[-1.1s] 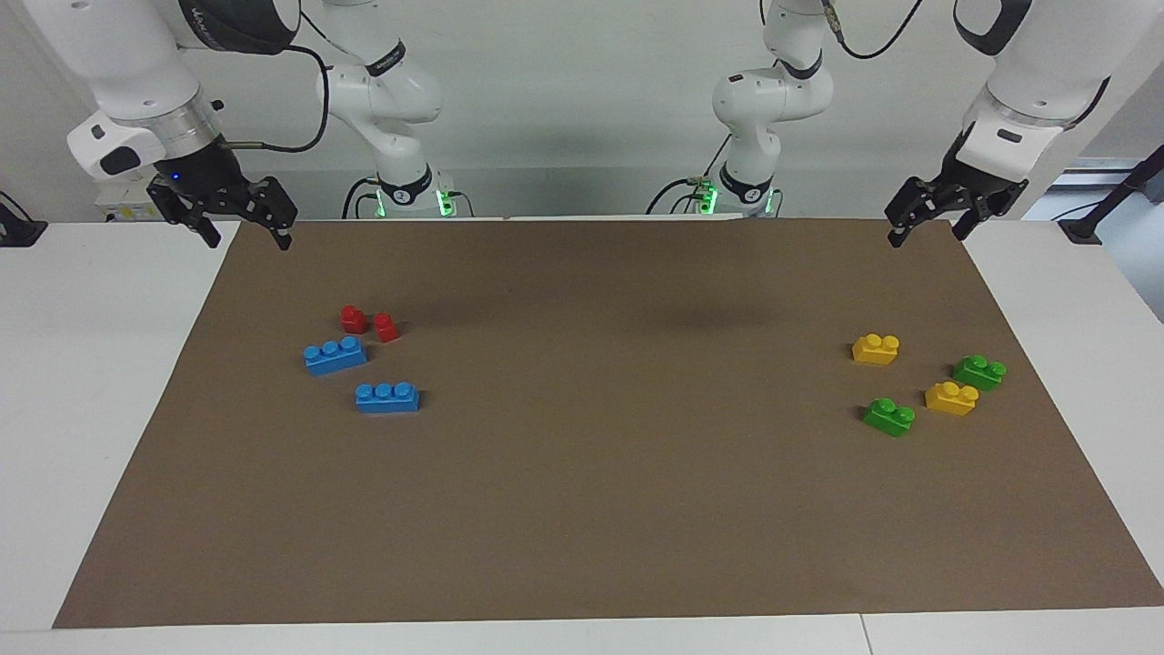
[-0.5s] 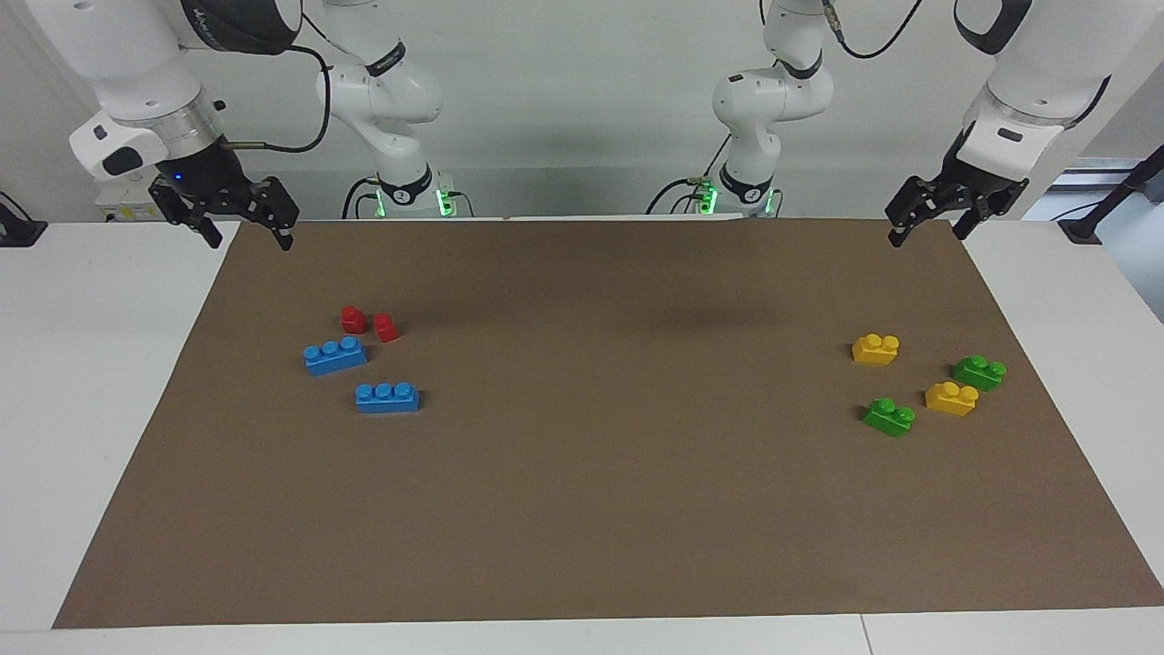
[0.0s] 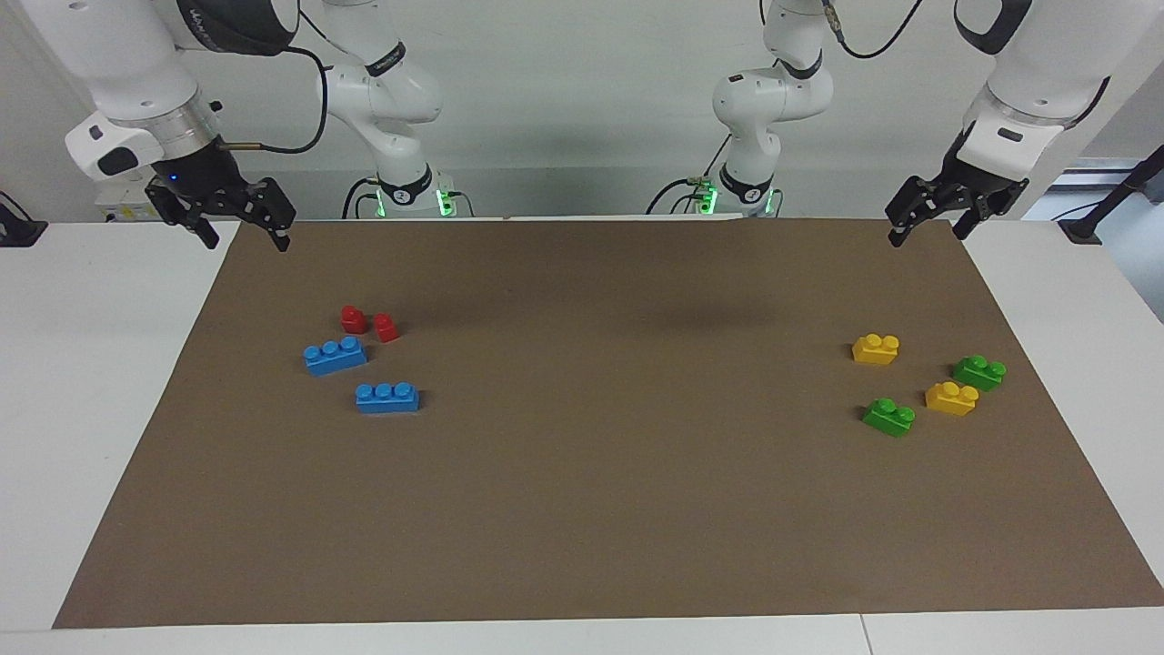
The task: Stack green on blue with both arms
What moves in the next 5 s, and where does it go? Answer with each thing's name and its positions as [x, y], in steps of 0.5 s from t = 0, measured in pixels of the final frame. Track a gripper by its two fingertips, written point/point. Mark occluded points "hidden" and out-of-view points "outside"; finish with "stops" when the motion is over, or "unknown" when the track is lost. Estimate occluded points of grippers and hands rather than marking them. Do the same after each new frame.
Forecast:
blue toy brick: [387, 398] [387, 398] [387, 398] [387, 398] [387, 398] [387, 398] [387, 398] [387, 398] [391, 399] [432, 392] [524, 373]
robot's left gripper: [899, 241]/[959, 233] [898, 240]/[958, 233] [906, 249]/[960, 237] [907, 283]/[940, 256] [918, 355]/[925, 317] [912, 398]/[917, 358] [915, 428]/[918, 387] [915, 441]/[919, 400] [913, 446]/[918, 405] [905, 445]/[909, 411] [908, 434]/[909, 419]
robot's right gripper: [216, 244]/[281, 247] [230, 270]/[288, 280] [304, 303]/[315, 339] [326, 337]/[318, 383] [345, 348]/[338, 395] [357, 359]/[349, 406] [371, 368]/[362, 414] [373, 380]/[365, 413] [375, 393]/[371, 409] [396, 391]/[393, 409] [531, 362]/[531, 379]

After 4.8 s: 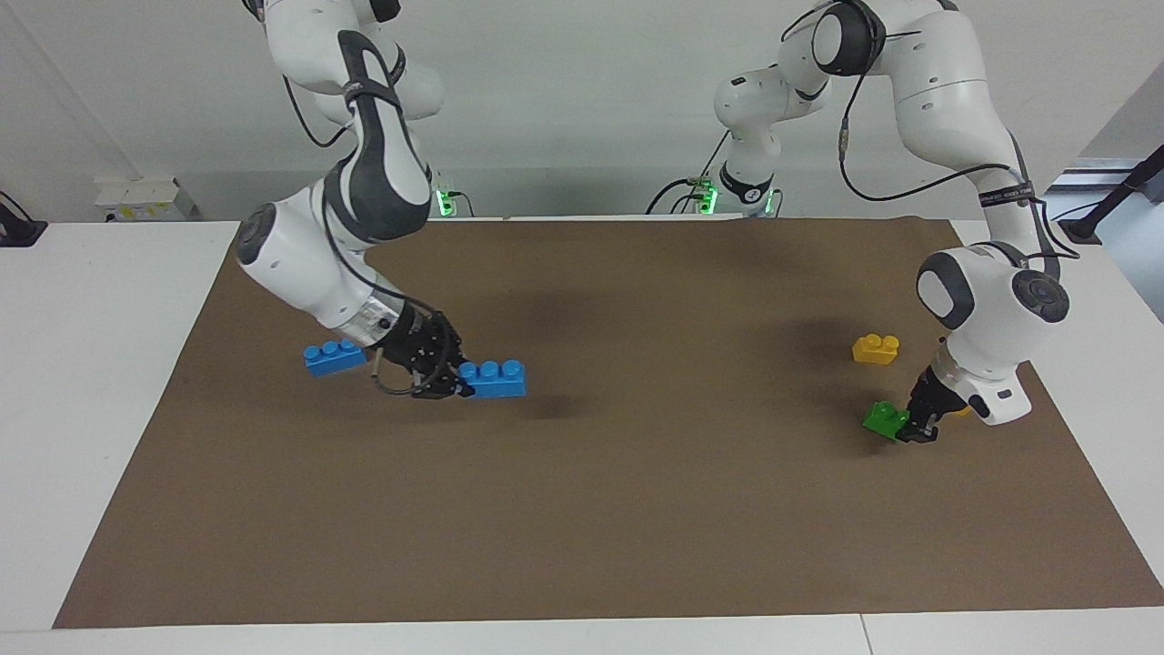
blue toy brick: [493, 378] [576, 364] [625, 359] stops
green toy brick: [888, 420] [889, 387] [852, 356] [767, 340] [696, 340] [640, 343] stops
robot's left gripper: [906, 437]/[908, 423] [916, 419]/[916, 403] [877, 367]/[875, 350] [789, 353]/[785, 336] [693, 357]/[690, 342] [658, 356]/[656, 341] [650, 364]/[648, 350] [651, 366]/[649, 347] [697, 368]/[690, 328] [777, 371]/[772, 329] [836, 372]/[856, 336]
robot's right gripper: [476, 374]/[475, 392] [589, 346]/[588, 363] [609, 354]/[608, 369] [609, 361]/[608, 376] [608, 362]/[607, 377] [607, 362]/[607, 376] [606, 361]/[606, 375] [600, 361]/[600, 378] [577, 351]/[577, 391] [450, 354]/[462, 395] [313, 320]/[349, 346]

